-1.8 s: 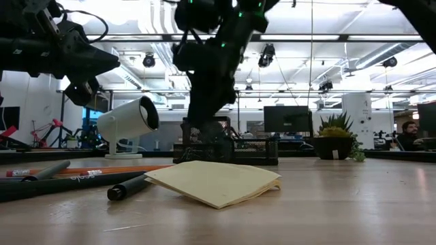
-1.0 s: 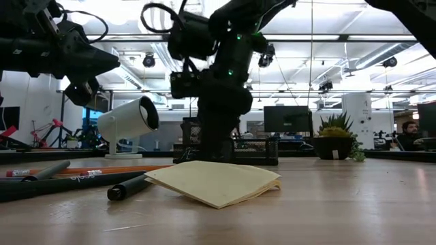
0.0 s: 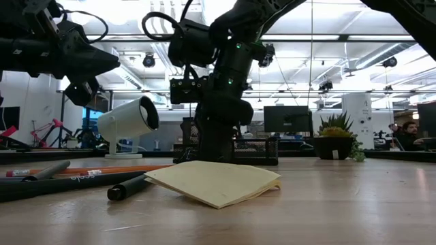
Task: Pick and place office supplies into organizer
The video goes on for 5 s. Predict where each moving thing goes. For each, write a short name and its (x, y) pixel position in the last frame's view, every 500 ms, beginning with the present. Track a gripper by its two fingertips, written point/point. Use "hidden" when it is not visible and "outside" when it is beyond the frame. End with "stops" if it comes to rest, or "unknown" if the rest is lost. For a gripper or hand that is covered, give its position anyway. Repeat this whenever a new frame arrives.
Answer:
robot's left gripper: (118, 65)/(118, 62) (118, 65)/(118, 62) (118, 64)/(118, 62) (118, 65)/(118, 62) (118, 65)/(118, 62) (118, 65)/(118, 62) (118, 65)/(118, 62) (118, 63)/(118, 61) (118, 60)/(118, 58) (118, 61)/(118, 58) (119, 53)/(118, 50)
robot's right gripper: (202, 171)/(200, 169) (202, 168)/(202, 168) (192, 138)/(192, 138) (200, 155)/(201, 155) (198, 169)/(199, 167) (208, 178)/(208, 177) (198, 164)/(199, 163) (194, 120)/(196, 119) (203, 139)/(206, 139) (199, 139)/(207, 138) (194, 109)/(196, 112)

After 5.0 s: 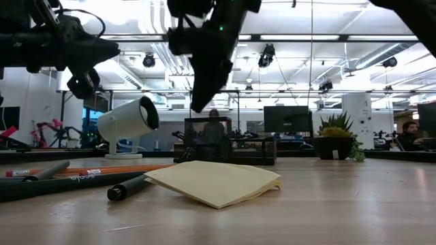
orange pencil: (112, 170) (112, 170) (112, 170) (112, 170) (133, 168) (146, 145) (161, 118) (182, 93) (198, 121) (202, 125) (198, 126)
orange pencil: (95, 170) (95, 170) (95, 170) (95, 170) (105, 166) (109, 165) stops
gray pen: (46, 172) (46, 172) (46, 172) (46, 172) (46, 173) (59, 174) (69, 175) stops
robot's left gripper: (119, 53)/(118, 50) (119, 52)/(118, 50) (119, 52)/(118, 49) (119, 52)/(118, 50) (119, 52)/(118, 49) (119, 52)/(118, 49) (119, 52)/(118, 49) (119, 35)/(118, 33) (120, 40)/(119, 37) (122, 47)/(121, 45) (122, 47)/(122, 44)
robot's right gripper: (194, 109)/(196, 112) (166, 145)/(162, 141) (176, 159)/(173, 157) (185, 171)/(181, 169) (193, 175)/(192, 175) (190, 157)/(190, 157) (179, 111)/(179, 111) (197, 101)/(198, 101) (209, 130)/(210, 130) (210, 131)/(215, 131) (185, 93)/(188, 94)

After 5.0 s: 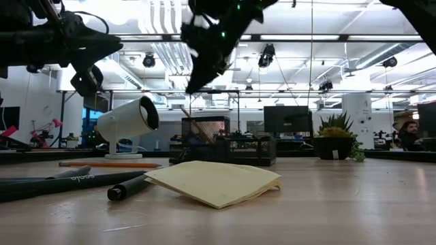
robot's left gripper: (122, 47)/(122, 44) (99, 34)/(96, 30) (94, 55)/(93, 52) (88, 46)/(86, 43) (83, 33)/(81, 30) (84, 37)/(82, 33) (85, 37)/(84, 34) (85, 39)/(83, 36) (82, 101)/(81, 99) (80, 129)/(79, 128) (81, 157)/(80, 156)
robot's right gripper: (185, 93)/(188, 94) (142, 115)/(147, 118) (132, 148)/(140, 149) (139, 163)/(146, 162) (144, 167)/(150, 167) (142, 174)/(143, 174) (141, 169)/(141, 169) (143, 145)/(143, 145) (156, 155)/(156, 155) (156, 157)/(157, 157) (153, 158)/(157, 157)

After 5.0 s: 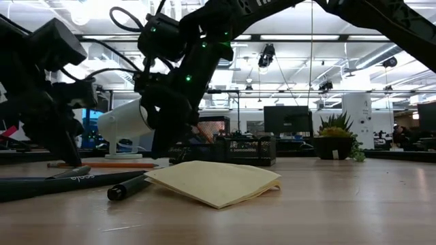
orange pencil: (103, 165) (104, 165) (102, 165) (108, 162) (111, 157) (110, 154) (107, 154) (106, 154) (106, 154) (111, 151) (130, 132)
robot's left gripper: (81, 157)/(80, 156) (86, 157)/(85, 156) (87, 156)/(86, 155) (98, 145)/(97, 144) (91, 145)/(90, 144) (99, 136)/(98, 136) (102, 133)/(98, 132) (96, 141)/(88, 140) (89, 154)/(82, 155) (86, 153)/(85, 153) (109, 133)/(108, 133)
robot's right gripper: (153, 158)/(157, 157) (157, 170)/(159, 169) (149, 170)/(150, 170) (151, 173)/(152, 173) (161, 180)/(161, 180) (161, 179)/(161, 179) (162, 179)/(162, 179) (162, 179)/(162, 179) (162, 177)/(162, 177) (161, 176)/(161, 176) (179, 143)/(181, 142)

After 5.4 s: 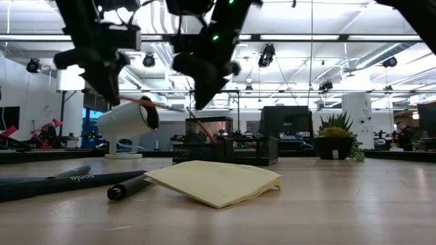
orange pencil: (144, 103) (181, 84) (195, 106) (199, 114) (199, 120) (200, 125) hidden (200, 126) stops
robot's left gripper: (119, 104)/(119, 104) (155, 80)/(155, 81) (176, 90)/(176, 90) (189, 105)/(187, 106) (198, 91)/(191, 96) (160, 52)/(155, 48) (103, 59)/(97, 50) (100, 67)/(94, 60) (106, 68)/(100, 62) stops
robot's right gripper: (198, 109)/(201, 107) (267, 80)/(271, 77) (288, 84)/(292, 81) (288, 84)/(291, 81) (284, 86)/(287, 84) (222, 129)/(224, 132) (163, 143)/(173, 148) (140, 153)/(168, 165) (146, 166)/(168, 168) (168, 171)/(192, 172) (171, 151)/(187, 153)

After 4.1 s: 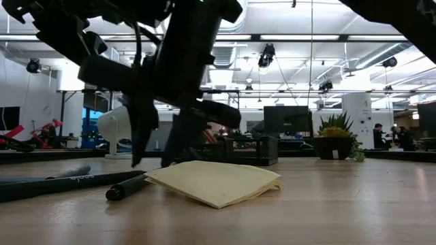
black pen: (136, 184) (139, 184) (143, 184) (151, 184) (179, 181) (207, 177) (221, 165) (191, 100) (182, 29) (174, 3) hidden
yellow sticky note pad: (213, 182) (214, 182) (214, 182) (223, 182) (262, 180) (302, 177) (334, 176) stops
robot's left gripper: (106, 69)/(100, 62) (106, 69)/(100, 62) (107, 65)/(101, 58) (107, 65)/(101, 58) (107, 65)/(101, 59) (107, 66)/(101, 59) (107, 66)/(101, 59) (111, 66)/(105, 60) (141, 25)/(139, 15) (150, 5)/outside outside
robot's right gripper: (138, 164)/(161, 167) (171, 173)/(194, 174) (163, 146)/(181, 149) (153, 162)/(173, 164) (144, 166)/(162, 168) (173, 179)/(184, 177) (188, 174)/(190, 173) (175, 94)/(176, 94) (193, 20)/(193, 20) outside outside

